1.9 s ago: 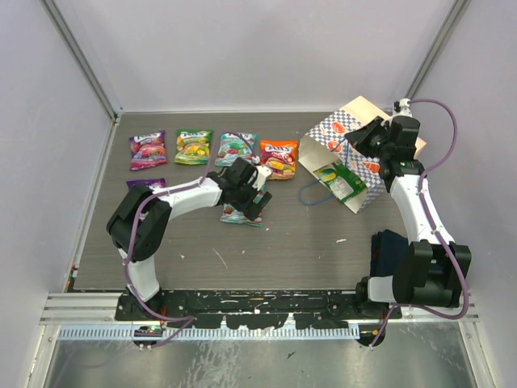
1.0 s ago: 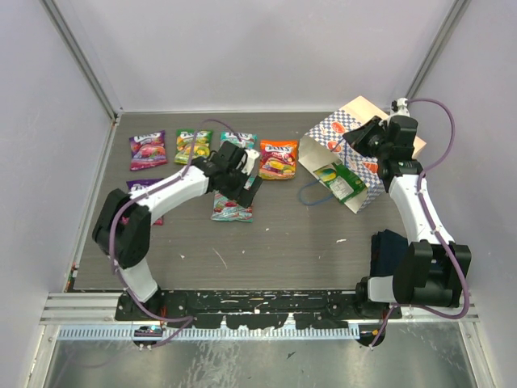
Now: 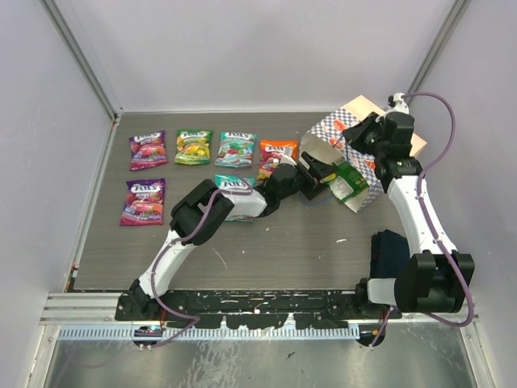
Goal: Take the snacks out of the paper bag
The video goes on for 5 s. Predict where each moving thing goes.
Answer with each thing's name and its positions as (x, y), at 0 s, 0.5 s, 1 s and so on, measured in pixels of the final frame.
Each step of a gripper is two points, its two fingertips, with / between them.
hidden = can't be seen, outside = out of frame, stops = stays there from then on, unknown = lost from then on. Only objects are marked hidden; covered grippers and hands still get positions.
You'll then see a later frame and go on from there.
green and yellow Fox's candy packet: (343, 180) (343, 180) (343, 180) (343, 180) (342, 180) (341, 179) (328, 186) (305, 197) (277, 206) (225, 198) (198, 191)
robot's left gripper: (328, 186)/(337, 169) (313, 189)/(333, 185) (323, 193)/(334, 216) (337, 202)/(341, 223) (346, 195)/(351, 209) (344, 199)/(346, 205) (336, 205)/(336, 206) (322, 196)/(322, 197) (262, 181)/(263, 182) (194, 169)/(194, 169) (198, 174)/(198, 174)

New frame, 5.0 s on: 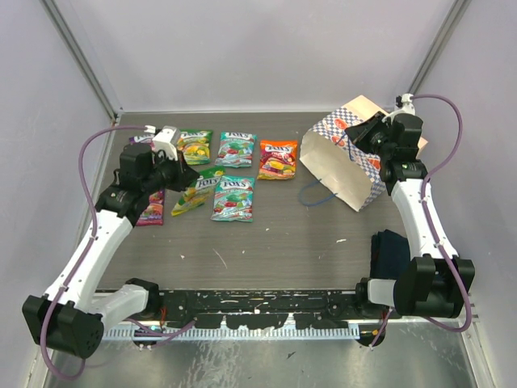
green and yellow Fox's candy packet: (198, 191) (199, 198) (200, 206) (194, 206) (191, 205) (194, 203) (195, 201) (190, 202) stops
robot's left gripper: (198, 174)/(198, 174) (196, 177)/(196, 177) (184, 182)/(185, 182) (175, 185)/(175, 185) (174, 182)/(201, 185) (189, 198)/(214, 199) (190, 196)/(214, 202) (187, 196)/(210, 206) (206, 176)/(231, 187) (212, 174)/(239, 180) (264, 174)/(290, 184)
robot's right gripper: (347, 130)/(348, 131) (345, 130)/(346, 131) (343, 131)/(344, 132) (343, 131)/(344, 132) (339, 133)/(339, 133) (337, 133)/(338, 134) (338, 133)/(338, 134) (337, 134)/(338, 134) (335, 134)/(336, 134) (333, 134)/(334, 134) (341, 129)/(342, 129)

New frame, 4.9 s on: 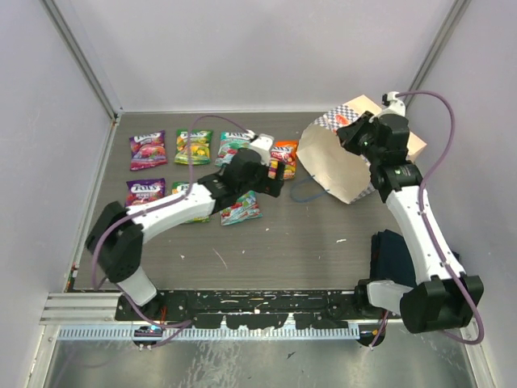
blue checkered paper bag: (358, 150) (358, 158) (359, 156) (360, 146) (344, 154) (348, 164) (361, 140) (365, 125) (354, 144) (358, 143) (361, 144)
orange Fox's candy packet: hidden hidden hidden (370, 145) (358, 158) hidden hidden (371, 123) (339, 154) (346, 155) (351, 156)
robot's left gripper: (258, 173)/(283, 182) (319, 175)/(342, 187) (333, 182)/(354, 194) (324, 177)/(345, 189) (271, 150)/(296, 159) (263, 159)/(288, 169) (248, 147)/(274, 155) (245, 152)/(270, 159) (261, 169)/(284, 174) (312, 172)/(332, 175) (316, 163)/(332, 150)
robot's right gripper: (339, 131)/(340, 131) (349, 131)/(350, 132) (351, 131)/(352, 131) (395, 126)/(395, 126) (340, 133)/(341, 133) (372, 139)/(373, 140) (396, 45)/(397, 46) (331, 128)/(332, 128) (334, 134)/(335, 135) (353, 133)/(354, 134) (361, 136)/(361, 136)

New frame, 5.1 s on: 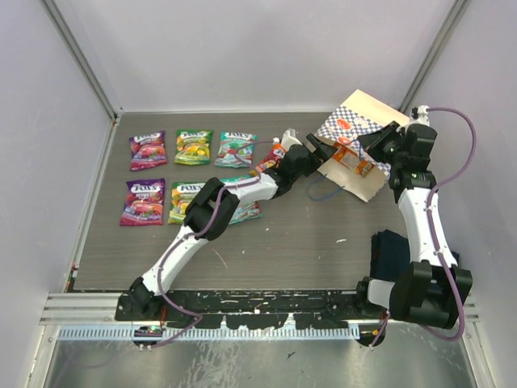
blue checkered paper bag: (362, 145) (366, 148) (369, 151) (375, 160) (376, 167) (376, 174) (368, 177) (368, 177) (368, 177) (371, 177) (381, 173)
orange Fox's candy packet: (352, 158) (352, 160) (351, 163) hidden hidden hidden (330, 181) (325, 183) (325, 184) (323, 183) (283, 163)
robot's left gripper: (321, 162)/(336, 149) (334, 171)/(344, 161) (328, 168)/(338, 158) (334, 172)/(345, 166) (344, 179)/(355, 177) (344, 180)/(345, 180) (312, 172)/(312, 172) (299, 174)/(314, 171) (297, 183)/(311, 178) (312, 180)/(313, 180) (286, 149)/(287, 149)
robot's right gripper: (360, 138)/(360, 138) (358, 138)/(359, 139) (349, 146)/(349, 146) (346, 150)/(346, 151) (336, 154)/(336, 155) (331, 157)/(332, 157) (347, 153)/(348, 154) (344, 153)/(345, 154) (344, 153)/(345, 153) (349, 153)/(350, 153) (378, 135)/(379, 135)

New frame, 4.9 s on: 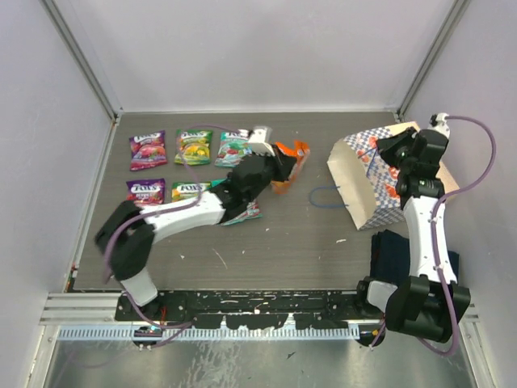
blue checkered paper bag: (386, 175) (344, 157) (347, 143) (351, 143) (351, 143) (351, 143) (355, 141) (375, 133) (383, 131) (387, 135) (391, 134)
orange Fox's candy packet: (290, 166) (229, 143) (217, 157) (215, 163) (208, 164) (200, 170) (198, 169) (193, 166) (191, 160) (189, 158) (188, 153)
robot's left gripper: (294, 157)/(295, 157) (226, 130)/(226, 130) (214, 142)/(215, 142) (215, 147)/(215, 147) (205, 147)/(206, 147) (197, 153)/(198, 153) (195, 154)/(196, 154) (189, 145)/(189, 145) (183, 142)/(184, 142) (183, 138)/(183, 138) (185, 134)/(185, 134)
robot's right gripper: (378, 141)/(378, 141) (366, 84)/(367, 84) (414, 107)/(415, 108) (411, 108)/(417, 117) (334, 97)/(365, 106) (302, 136)/(331, 136) (326, 135)/(327, 135) (356, 123)/(356, 123) (364, 114)/(364, 114) (374, 116)/(374, 115) (361, 123)/(361, 122)

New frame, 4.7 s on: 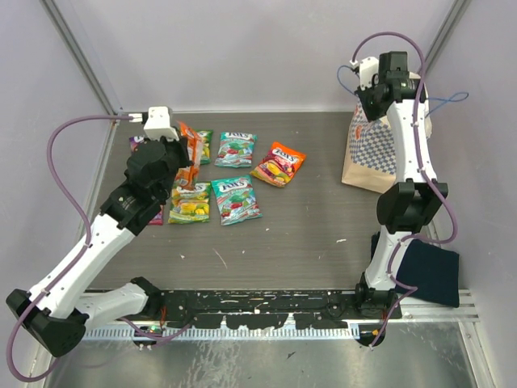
blue checkered paper bag: (387, 136) (395, 133) (403, 130) stops
orange Fox's candy packet: (188, 155) (189, 152) (189, 148) (189, 153) (190, 165) (187, 169) (187, 172) (187, 173) stops
robot's left gripper: (185, 137)/(185, 137) (186, 133)/(187, 133) (187, 124)/(188, 124) (181, 129)/(182, 129) (186, 145)/(186, 145) (184, 152)/(185, 152) (187, 156)/(187, 156) (186, 157)/(187, 157) (184, 157)/(184, 157) (185, 158)/(186, 158) (189, 158)/(189, 158)
robot's right gripper: (367, 116)/(368, 116) (361, 132)/(361, 131) (374, 131)/(396, 111) (397, 83)/(439, 82) (295, 134)/(327, 134) (265, 177)/(290, 177) (288, 179)/(300, 187) (280, 181)/(286, 189) (279, 185)/(279, 185) (281, 176)/(281, 176) (295, 182)/(295, 182)

